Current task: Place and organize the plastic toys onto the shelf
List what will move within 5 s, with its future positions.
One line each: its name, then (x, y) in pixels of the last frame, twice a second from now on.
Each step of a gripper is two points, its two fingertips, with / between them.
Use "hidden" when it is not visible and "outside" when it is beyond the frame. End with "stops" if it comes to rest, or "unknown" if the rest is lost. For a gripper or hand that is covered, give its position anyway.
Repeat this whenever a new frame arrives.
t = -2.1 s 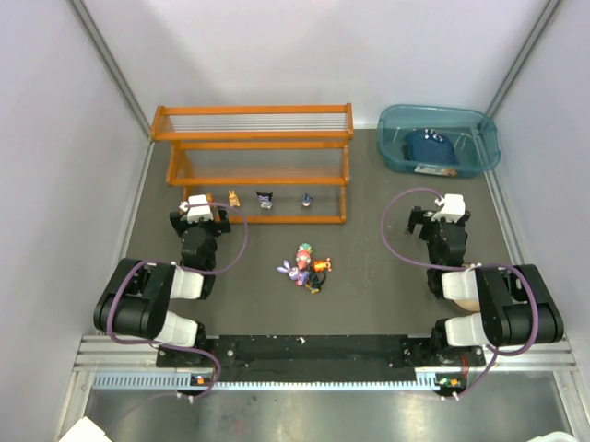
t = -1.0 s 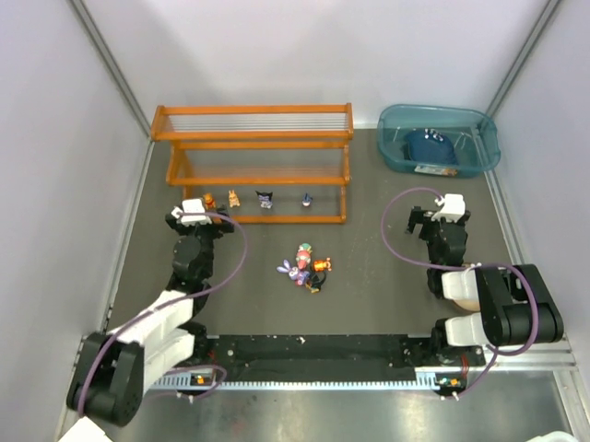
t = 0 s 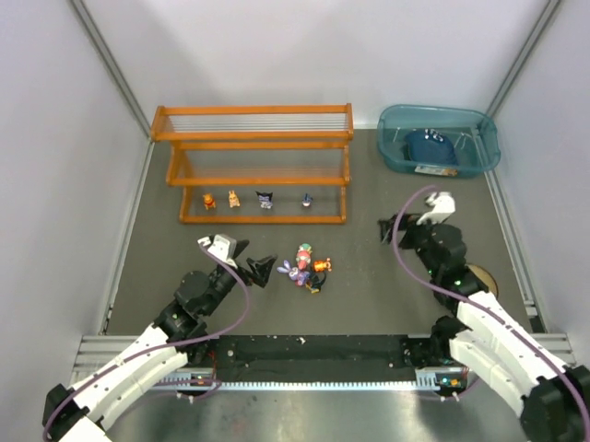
robot's left gripper: (248, 241)/(275, 254) (253, 244)/(278, 259) (251, 248)/(276, 262) (250, 247)/(275, 261) (249, 246)/(275, 260) (250, 247)/(275, 261) (262, 248)/(282, 271) (288, 267)/(300, 296) (300, 269)/(314, 299) (305, 264)/(320, 289) (310, 269)/(319, 283)
robot's right gripper: (380, 220)/(409, 219) (321, 284)/(346, 270) (300, 283)/(325, 270) (303, 283)/(321, 274) (308, 280)/(317, 276) (308, 279)/(314, 276) (314, 282)/(320, 279) (317, 275)/(323, 273) (314, 274)/(319, 273) stops

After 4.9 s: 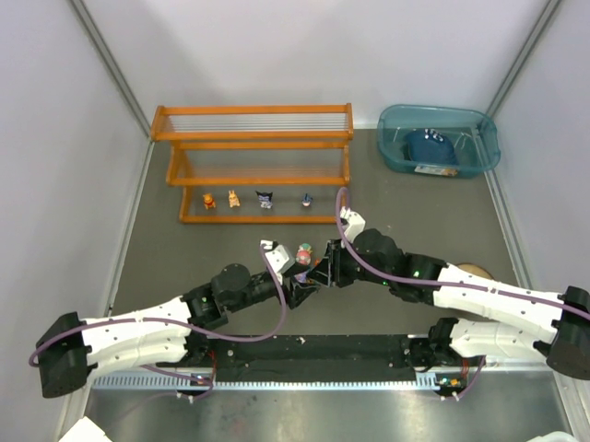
black and yellow dragon toy: (316, 278) (316, 279) (305, 271) (265, 227) (215, 184) (207, 171) (202, 168) (196, 164) (199, 165) stops
robot's left gripper: (309, 267)/(319, 284) (313, 273)/(321, 286) (314, 276)/(322, 288) (261, 224)/(275, 231) (207, 181)/(222, 182) (200, 170)/(213, 171) (194, 165)/(208, 165) (189, 164)/(202, 164) (192, 166)/(205, 166) stops
robot's right gripper: (310, 274)/(316, 272) (312, 276)/(318, 275) (320, 255)/(338, 250) (353, 247)/(372, 246) (358, 251)/(378, 249) (360, 252)/(384, 249) (358, 253)/(384, 250) (354, 253)/(382, 248) stops

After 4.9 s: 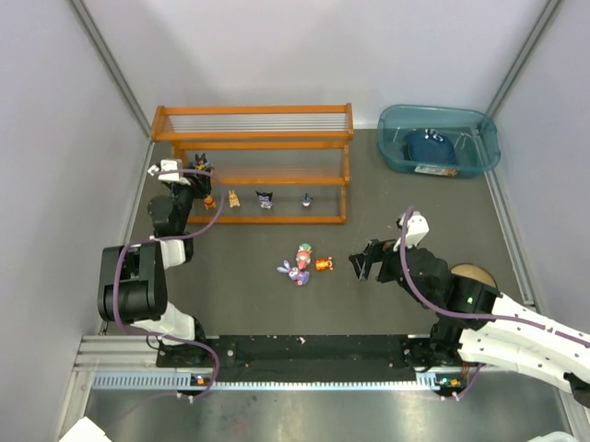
robot's left gripper: (195, 163)/(208, 164) (196, 164)/(209, 165) (194, 164)/(212, 166) (193, 164)/(216, 166) (192, 166)/(218, 169) (180, 176)/(208, 177) (176, 204)/(201, 196) (172, 210)/(196, 201) (171, 211)/(196, 202) (171, 213)/(197, 204) (184, 215)/(207, 208)
robot's right gripper: (351, 255)/(380, 249) (351, 255)/(380, 250) (351, 255)/(380, 250) (350, 256)/(380, 250) (351, 256)/(380, 250) (353, 254)/(382, 249) (350, 260)/(378, 254) (351, 276)/(379, 267) (345, 269)/(372, 260) (339, 271)/(365, 261) (334, 266)/(353, 259)

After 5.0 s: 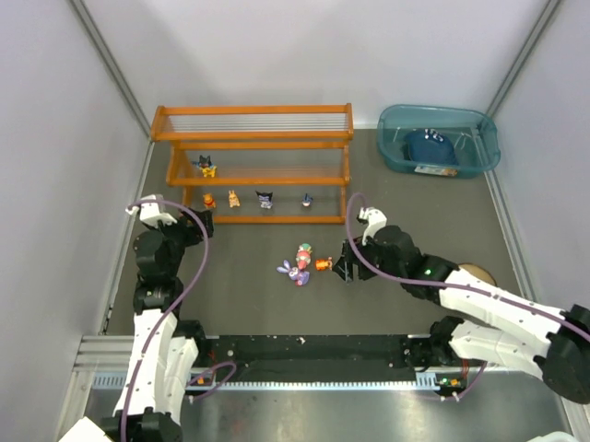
orange tiger toy: (324, 264) (324, 264) (324, 264) (324, 264) (324, 264) (324, 264) (328, 262) (335, 262) (343, 269) (351, 277) hidden
robot's left gripper: (187, 216)/(210, 209) (205, 227)/(228, 225) (211, 235)/(233, 234) (210, 236)/(233, 235) (210, 236)/(232, 235) (210, 235)/(232, 235) (207, 234)/(230, 233) (213, 224)/(239, 230) (288, 245)/(306, 274) (334, 253)/(345, 288) (358, 258)/(363, 295)
robot's right gripper: (334, 267)/(352, 260) (330, 272)/(347, 268) (327, 278)/(344, 274) (327, 267)/(343, 265) (324, 264)/(337, 262) (325, 263)/(331, 262) (327, 265)/(332, 263) (341, 260)/(346, 258) (352, 269)/(358, 267) (356, 274)/(361, 272) (359, 278)/(364, 275)

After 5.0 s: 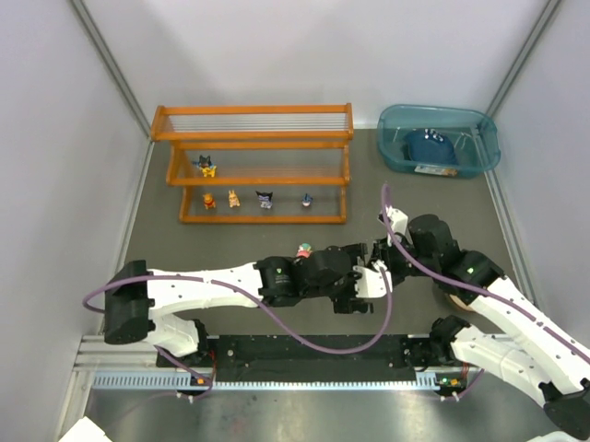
robot's left gripper: (358, 260)/(362, 296) (359, 267)/(360, 288) (360, 273)/(361, 284) (340, 277)/(344, 288) (327, 280)/(331, 291) (342, 282)/(346, 293) (351, 275)/(354, 287) (350, 275)/(354, 287) (348, 273)/(353, 285) stops
robot's right gripper: (359, 278)/(364, 275) (359, 278)/(364, 276) (361, 279)/(366, 277) (361, 269)/(376, 264) (349, 269)/(357, 264) (347, 271)/(352, 268) (346, 276)/(350, 274) (345, 276)/(349, 274) (344, 276)/(348, 274) (343, 279)/(347, 277) (342, 281)/(346, 279)

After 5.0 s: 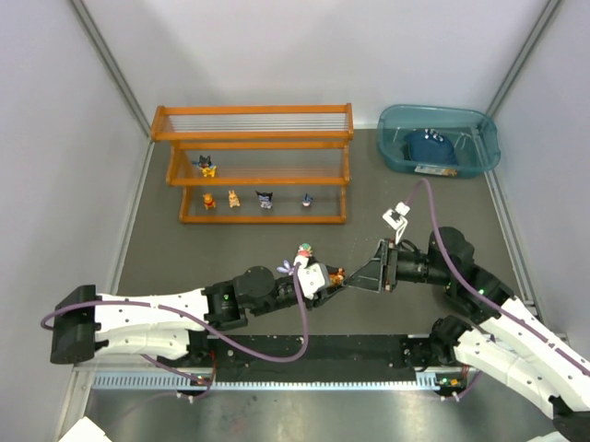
orange tiger toy: (334, 277) (338, 281) (338, 282) (336, 284) (339, 286) (343, 290) hidden hidden hidden hidden hidden
robot's left gripper: (344, 272)/(348, 283) (347, 276)/(351, 287) (345, 268)/(354, 293) (341, 266)/(351, 293) (336, 269)/(344, 296) (340, 275)/(346, 301) (343, 283)/(346, 299) (345, 285)/(347, 297) (346, 286)/(348, 297) (347, 289)/(349, 299) (346, 292)/(348, 302)
robot's right gripper: (342, 281)/(346, 279) (343, 280)/(344, 280) (342, 280)/(344, 279) (343, 280)/(344, 280) (345, 283)/(347, 283) (346, 286)/(349, 286) (347, 287)/(349, 286) (348, 288)/(350, 287) (349, 289)/(352, 288) stops

